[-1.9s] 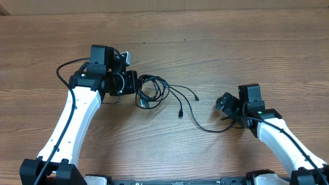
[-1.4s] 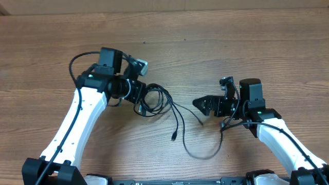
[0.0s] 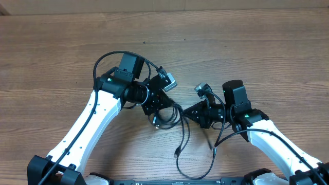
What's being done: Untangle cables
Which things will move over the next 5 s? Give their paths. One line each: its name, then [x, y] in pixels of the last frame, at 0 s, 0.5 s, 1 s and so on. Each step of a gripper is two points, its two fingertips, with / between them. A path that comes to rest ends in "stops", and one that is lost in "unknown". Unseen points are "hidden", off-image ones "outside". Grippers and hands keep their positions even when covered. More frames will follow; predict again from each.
black cable with silver plug: [177, 129] [177, 128] [177, 128] [177, 128] [177, 128] [177, 128] [177, 129] [178, 129] [183, 120] [188, 124] [188, 123]
black cable with black plugs: [175, 119] [174, 118] [174, 118] [174, 118] [174, 118] [174, 118] [174, 118] [175, 118] [183, 110] [193, 115] [192, 114]
robot's left gripper: [168, 100]/[171, 105] [158, 91]/[172, 110] [148, 92]/[167, 104] [147, 99]/[166, 107] [148, 99]/[164, 106] [154, 99]/[163, 104] [155, 102]/[160, 105] [159, 104]/[159, 104] [172, 93]/[173, 94] [186, 104]/[186, 104] [195, 108]/[195, 108]
robot's right gripper: [184, 113]/[184, 113] [180, 118]/[187, 109] [180, 116]/[191, 106] [181, 114]/[193, 106] stops

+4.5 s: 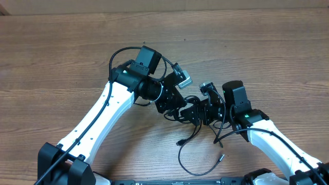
black cable with silver plug: [188, 124] [188, 123] [188, 120] [185, 115] [180, 112] [178, 111] [181, 110] [184, 101] [185, 96] stops
black cable with black plugs: [193, 115] [192, 114] [193, 112] [189, 111] [185, 108] [184, 106] [186, 105] [189, 97] [190, 91] stops
robot's left gripper: [186, 104]/[186, 104] [195, 108]/[195, 108] [191, 105]/[191, 105] [167, 95]/[167, 95] [165, 94]/[165, 94] [166, 94]/[166, 95] [164, 92]/[164, 92] [168, 87]/[170, 88] [180, 87]/[185, 87] [170, 83]/[182, 84] [168, 85]/[181, 86]
robot's right gripper: [182, 113]/[194, 106] [183, 113]/[194, 106] [189, 109]/[189, 109] [187, 110]/[187, 110] [181, 108]/[181, 108] [180, 106]/[180, 106] [185, 104]/[185, 104] [186, 95]/[186, 95] [186, 88]/[186, 88] stops

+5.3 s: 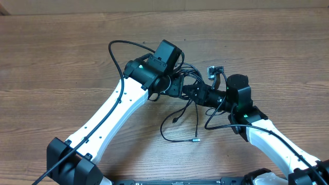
black cable with black plugs: [189, 89] [189, 89] [188, 90] [191, 91] [193, 93] [192, 93] [188, 94] [185, 94] [185, 94] [187, 95] [190, 95]
robot's left gripper: [161, 85]/[178, 87] [153, 83]/[175, 85] [167, 85]/[172, 85] [178, 85]/[178, 85] [185, 89]/[185, 89] [196, 95]/[196, 96] [184, 89]/[184, 89] [180, 86]/[180, 87] [160, 82]/[160, 82] [167, 83]/[167, 83] [185, 90]/[185, 90]
robot's right gripper: [183, 89]/[183, 89] [181, 88]/[181, 88] [180, 91]/[180, 91] [183, 92]/[183, 92] [187, 92]/[187, 92] [187, 90]/[194, 90] [181, 92]/[186, 89] [180, 96]/[186, 94] [184, 93]/[192, 93] [183, 87]/[185, 91] [187, 85]/[188, 88]

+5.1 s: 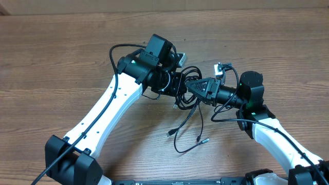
robot's left gripper: [185, 90]/[185, 90] [188, 91]/[188, 91] [190, 91]/[190, 91] [188, 95]/[193, 96] [171, 90]/[171, 90] [171, 87]/[171, 87] [186, 93]/[186, 93] [188, 94]/[189, 94] [175, 92]/[189, 96] [166, 89]/[179, 93] [161, 87]/[174, 90]

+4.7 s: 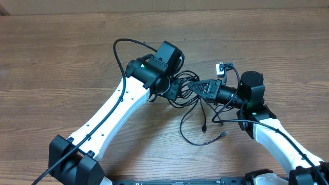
black cable with silver plug: [185, 101] [183, 100] [180, 100] [180, 106] [181, 106] stops
black cable with black plugs: [192, 94] [190, 94] [187, 94] [189, 97] [191, 97] [195, 95] [194, 95] [196, 92] [197, 89] [198, 87] [198, 87]
robot's left gripper: [162, 87]/[175, 91] [160, 86]/[174, 90] [159, 85]/[169, 88] [164, 93]/[187, 100] [165, 93]/[178, 97] [170, 95]/[176, 97] [162, 91]/[166, 92] [159, 89]/[169, 92] [153, 86]/[177, 93] [163, 82]/[183, 83] [166, 89]/[187, 88]
robot's right gripper: [189, 85]/[189, 85] [189, 86]/[189, 86] [189, 86]/[189, 86] [189, 86]/[189, 86] [189, 86]/[189, 86] [189, 86]/[189, 86] [189, 86]/[189, 86] [192, 81]/[202, 91] [199, 80]/[210, 92] [221, 82]/[230, 98] [221, 82]/[230, 97]

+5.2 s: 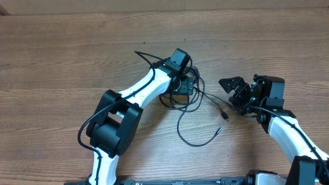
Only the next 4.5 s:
black cable with silver plug: [183, 106] [183, 106] [183, 106] [183, 106] [182, 106] [179, 108] [181, 114] [188, 123] stops
black cable with black plugs: [198, 87] [198, 87] [198, 87] [198, 87] [197, 87] [192, 86] [196, 93] [210, 109] [212, 107] [212, 107]
robot's left gripper: [170, 90]/[189, 89] [163, 85]/[185, 84] [163, 76]/[185, 73] [162, 78]/[185, 76] [169, 81]/[177, 80] [170, 85]/[171, 85] [181, 76]/[181, 76] [197, 92]/[198, 92] [188, 87]/[189, 87] [184, 80]/[193, 87]
robot's right gripper: [221, 82]/[230, 97] [220, 82]/[230, 97] [220, 82]/[230, 97] [220, 82]/[230, 98] [220, 82]/[230, 98] [220, 83]/[229, 98] [213, 80]/[219, 91] [211, 81]/[216, 91] [213, 87]/[221, 95] [216, 94]/[234, 96]

